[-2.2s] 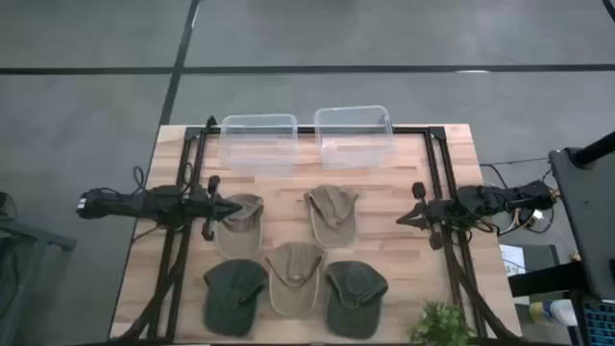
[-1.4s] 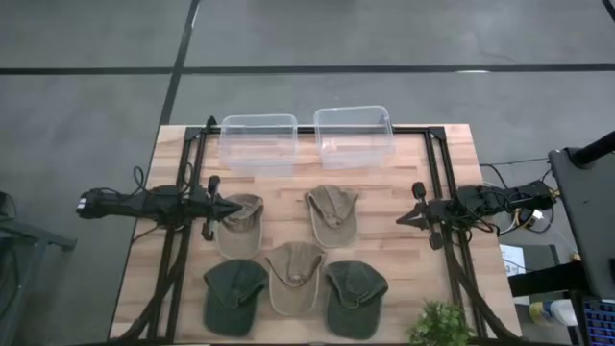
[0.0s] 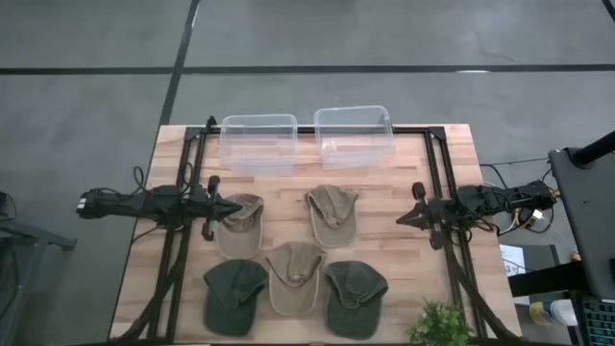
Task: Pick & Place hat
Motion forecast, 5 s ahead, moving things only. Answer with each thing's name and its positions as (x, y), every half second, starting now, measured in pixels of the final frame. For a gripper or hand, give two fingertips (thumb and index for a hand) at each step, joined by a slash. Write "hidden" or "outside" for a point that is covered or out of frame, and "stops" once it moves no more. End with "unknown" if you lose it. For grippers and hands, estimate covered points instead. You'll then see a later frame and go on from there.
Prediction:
tan baseball cap: (332, 215) (332, 215) (332, 215) (332, 215) (332, 215) (332, 215) (332, 215) (328, 213) (323, 212) (324, 209) (331, 194)
robot's right gripper: (396, 223)/(396, 223) (398, 218)/(398, 218) (385, 226)/(385, 225) (369, 230)/(370, 225) (346, 227)/(351, 222) (353, 223)/(358, 218) (352, 223)/(358, 219) (347, 227)/(352, 223) (347, 217)/(347, 217) (350, 206)/(350, 206) (359, 197)/(360, 197)

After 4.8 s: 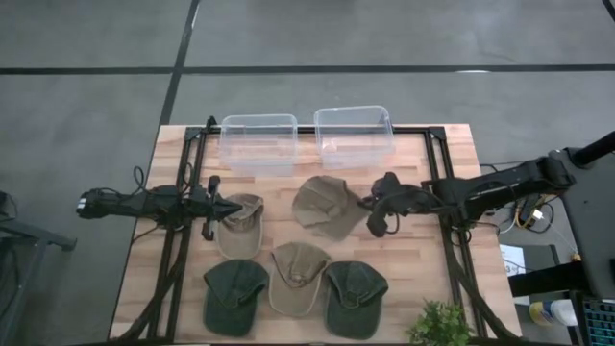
tan baseball cap: (328, 207) (336, 176) (341, 160) (348, 136) stops
robot's right gripper: (357, 203)/(357, 203) (370, 171)/(370, 171) (373, 150)/(373, 149) (376, 126)/(376, 125) (368, 122)/(368, 121) (359, 128)/(359, 126) (360, 122)/(363, 109) (346, 146)/(351, 132) (338, 174)/(342, 160) (335, 189)/(340, 175) (336, 192)/(341, 178)

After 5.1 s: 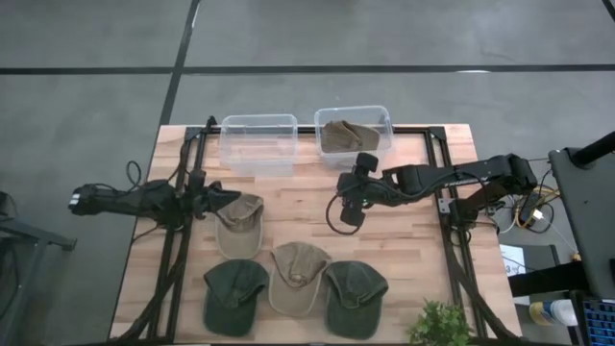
tan baseball cap: (239, 226) (239, 226) (239, 226) (239, 226) (241, 227) (250, 231) (264, 222) (276, 189) (284, 148) (280, 133) (273, 120)
robot's left gripper: (243, 196)/(242, 198) (235, 197)/(240, 200) (213, 223)/(222, 225) (213, 232)/(222, 235) (216, 235)/(224, 238) (228, 238)/(229, 238) (240, 226)/(241, 227) (252, 198)/(252, 198) (264, 164)/(264, 164) (260, 150)/(261, 151) (256, 140)/(257, 140)
robot's right gripper: (337, 193)/(341, 179) (338, 193)/(342, 179) (337, 193)/(342, 179) (338, 194)/(342, 180) (338, 194)/(342, 180) (338, 194)/(342, 180) (338, 194)/(342, 180) (338, 193)/(342, 179) (328, 191)/(332, 176) (314, 178)/(320, 163) (305, 166)/(314, 151)

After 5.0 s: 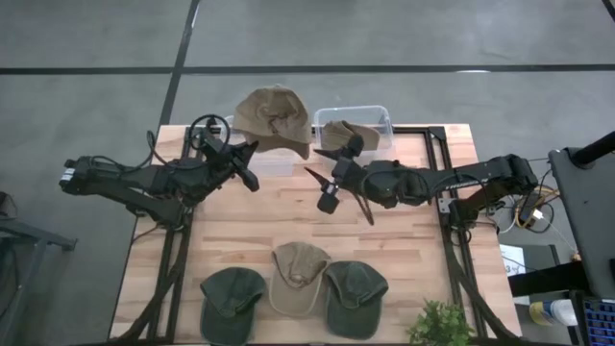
tan baseball cap: (273, 120) (280, 126) (281, 127) (275, 140) (292, 130) (319, 113) (330, 122) (341, 131) (347, 135) stops
human hand: outside outside outside outside outside outside outside (396, 344)/(405, 335) (393, 344)/(401, 333) (387, 343)/(394, 329) (396, 344)/(403, 337)
robot's left gripper: (256, 140)/(257, 140) (263, 145)/(263, 145) (265, 146)/(266, 147) (266, 151)/(271, 157) (262, 154)/(271, 164) (267, 160)/(276, 170) (268, 161)/(277, 171) (268, 161)/(277, 171) (268, 162)/(276, 172) (268, 162)/(276, 172) (270, 169)/(278, 179)
robot's right gripper: (305, 166)/(314, 151) (306, 159)/(313, 147) (311, 153)/(311, 152) (314, 145)/(314, 145) (330, 124)/(330, 124) (355, 104)/(355, 104) (363, 103)/(363, 103) (362, 121)/(362, 121) (358, 129)/(358, 129) (358, 125)/(358, 118) (363, 124)/(364, 109)

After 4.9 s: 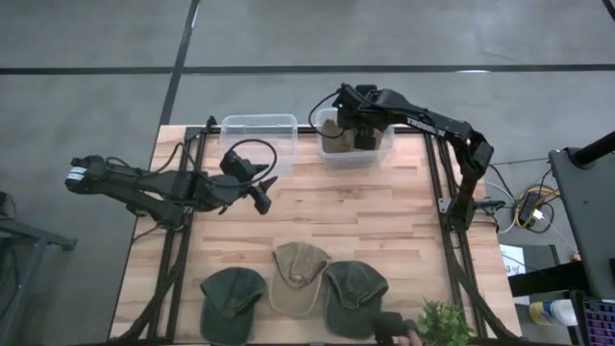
tan baseball cap: (297, 278) (297, 278) (297, 278) (297, 278) (297, 278) (297, 278) (296, 271) (293, 239) (290, 206) (285, 176) (270, 156)
robot's left gripper: (268, 166)/(277, 176) (274, 200)/(279, 209) (261, 237)/(268, 240) (263, 253)/(270, 257) (268, 272)/(275, 276) (270, 277)/(276, 281) (277, 272)/(278, 272) (275, 255)/(275, 255) (275, 216)/(275, 216) (266, 183)/(267, 184) (243, 154)/(244, 155)
robot's right gripper: (361, 125)/(361, 111) (365, 122)/(369, 106) (355, 138)/(360, 121) (354, 139)/(359, 123) (355, 139)/(359, 123) (355, 139)/(359, 123) (355, 139)/(359, 123) (354, 139)/(360, 124) (353, 138)/(360, 124) (350, 154)/(355, 139) (324, 164)/(326, 146)

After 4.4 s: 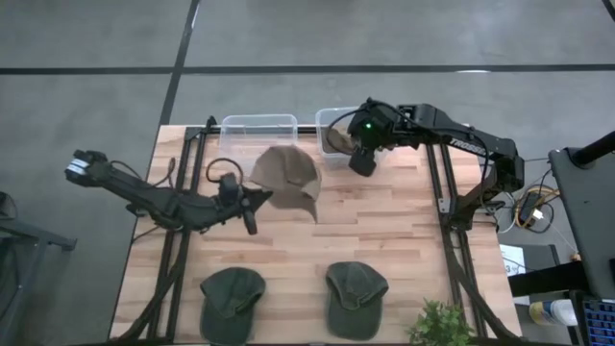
tan baseball cap: (287, 180) (273, 160) (259, 141) (254, 129) (258, 130) (260, 138) (286, 123) (323, 119) (331, 127) (335, 130) (343, 126)
robot's left gripper: (271, 190)/(271, 190) (247, 159)/(247, 159) (235, 142)/(236, 142) (241, 142)/(241, 143) (248, 147)/(249, 147) (251, 151)/(257, 159) (256, 158)/(263, 168) (268, 173)/(275, 183) stops
robot's right gripper: (351, 150)/(358, 135) (331, 163)/(334, 146) (306, 170)/(307, 152) (297, 167)/(299, 148) (298, 153)/(299, 149) (305, 139)/(305, 139) (328, 116)/(329, 116) (359, 104)/(359, 104) (361, 123)/(361, 123) (361, 118)/(361, 117) (366, 109)/(366, 109)

